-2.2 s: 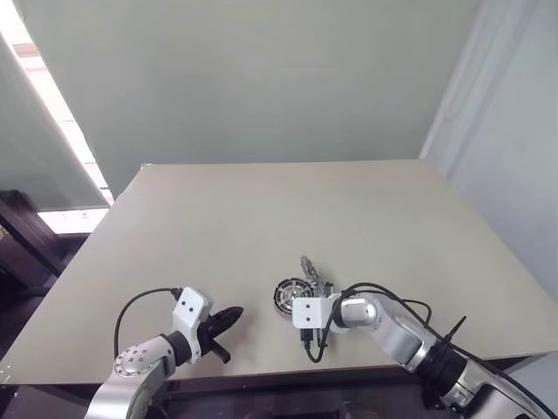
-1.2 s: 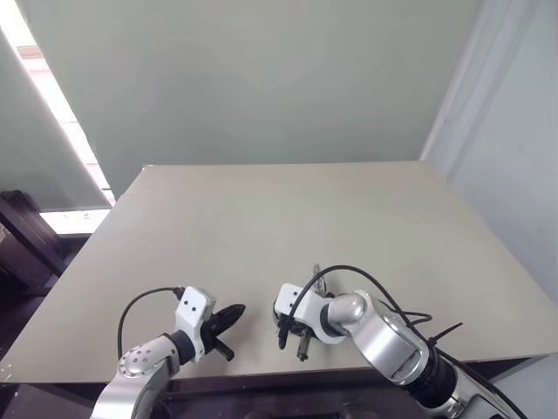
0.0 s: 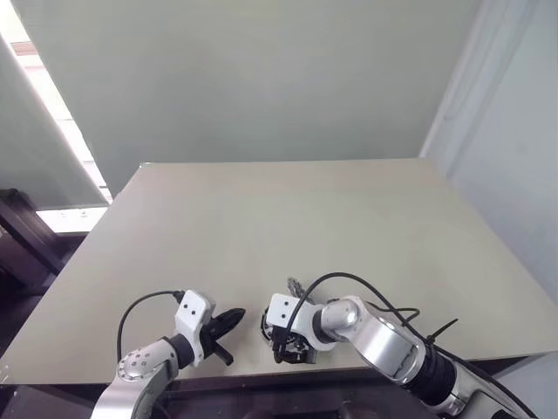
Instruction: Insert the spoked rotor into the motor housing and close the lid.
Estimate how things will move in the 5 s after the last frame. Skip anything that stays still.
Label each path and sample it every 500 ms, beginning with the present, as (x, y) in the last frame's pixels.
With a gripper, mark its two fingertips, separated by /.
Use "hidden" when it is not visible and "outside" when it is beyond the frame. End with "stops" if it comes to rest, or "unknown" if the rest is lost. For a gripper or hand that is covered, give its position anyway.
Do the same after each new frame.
round gray housing lid: (303, 297) (298, 299) (292, 304) (287, 308) (284, 311) (284, 310) (282, 312) (281, 314) (282, 318) (280, 322) (281, 324)
left gripper: (244, 309)/(245, 312) (242, 312)/(243, 314) (239, 315)/(240, 317) (236, 318)/(237, 320) stops
right gripper: (292, 306)/(282, 338) (289, 304)/(281, 336) (286, 301)/(280, 334) (282, 299)/(279, 333) (277, 295)/(274, 330) (275, 293)/(272, 326) (278, 294)/(276, 326) (282, 296)/(281, 326) (282, 298)/(281, 329) (280, 300)/(278, 333) (280, 303)/(280, 336)

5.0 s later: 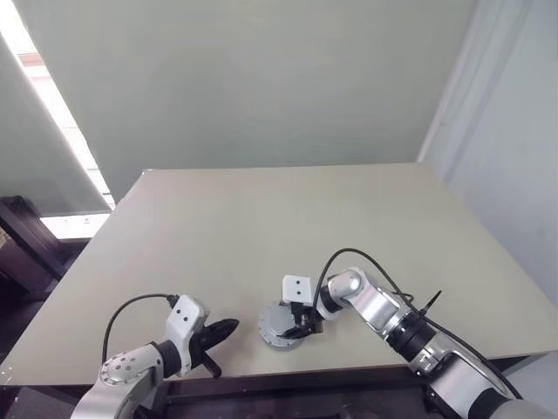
left gripper: (237, 320)/(238, 323) (238, 329)/(238, 331) (238, 339)/(239, 341) (241, 333)/(242, 335) (246, 333)/(247, 336) (246, 334)/(247, 337) (253, 327)/(254, 329) (262, 317)/(263, 320) (265, 315)/(266, 317) stops

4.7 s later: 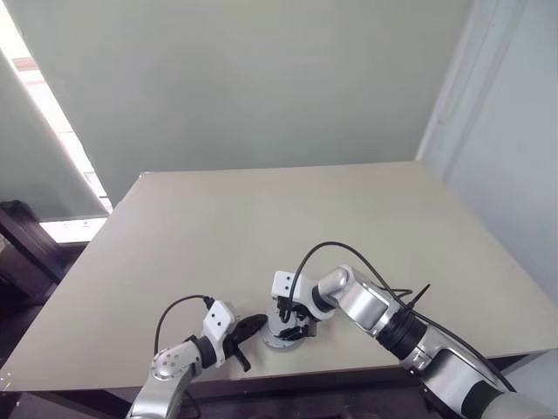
round gray motor housing: (282, 329) (285, 329) (285, 330) (284, 330) (282, 331) (280, 332) (278, 334) (275, 333) (275, 330) (276, 322) (274, 314)
round gray housing lid: (282, 326) (284, 326) (285, 326) (284, 327) (282, 328) (280, 328) (278, 329) (275, 328) (275, 325) (276, 317) (273, 309)
left gripper: (266, 316)/(267, 319) (268, 313)/(269, 316) (270, 312)/(271, 315) (271, 312)/(271, 315) (269, 313)/(270, 316) (266, 314)/(267, 317) (265, 314)/(266, 317) (262, 314)/(263, 317) (249, 314)/(258, 323) (239, 306)/(243, 315) (242, 295)/(239, 305)
right gripper: (279, 306)/(277, 336) (287, 297)/(273, 324) (299, 300)/(299, 308) (299, 312)/(313, 318) (285, 320)/(305, 333) (275, 321)/(293, 337) (275, 325)/(291, 339) (276, 328)/(290, 339) (276, 326)/(289, 337) (279, 316)/(290, 330) (280, 306)/(289, 323)

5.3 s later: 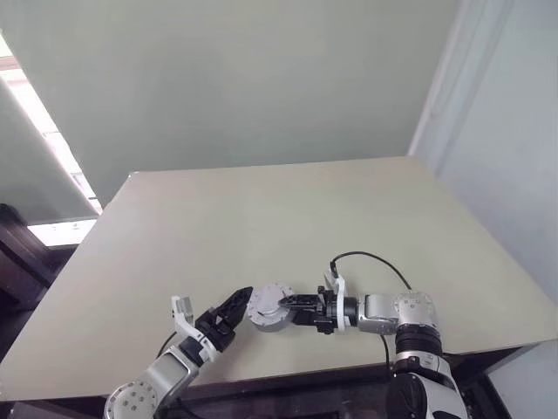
round gray motor housing: (271, 309) (269, 307) (266, 306) (266, 307) (265, 304) (225, 291) (175, 278) (184, 283) (182, 285) (179, 289) (178, 290)
round gray housing lid: (270, 304) (268, 302) (266, 302) (265, 303) (265, 300) (225, 288) (175, 275) (183, 280) (182, 281) (178, 286) (176, 286)
left gripper: (252, 287)/(248, 301) (256, 290)/(252, 309) (260, 291)/(256, 314) (259, 291)/(256, 315) (258, 288)/(255, 312) (214, 278)/(215, 298) (161, 267)/(166, 284) (172, 270)/(176, 287) (171, 270)/(176, 288) (168, 272)/(174, 293) (152, 269)/(154, 290)
right gripper: (278, 302)/(286, 319) (276, 300)/(284, 317) (273, 300)/(281, 316) (269, 297)/(280, 317) (266, 290)/(280, 313) (265, 283)/(280, 302) (261, 279)/(278, 293) (259, 284)/(276, 295) (258, 289)/(275, 297) (260, 288)/(274, 296) (267, 285)/(272, 289)

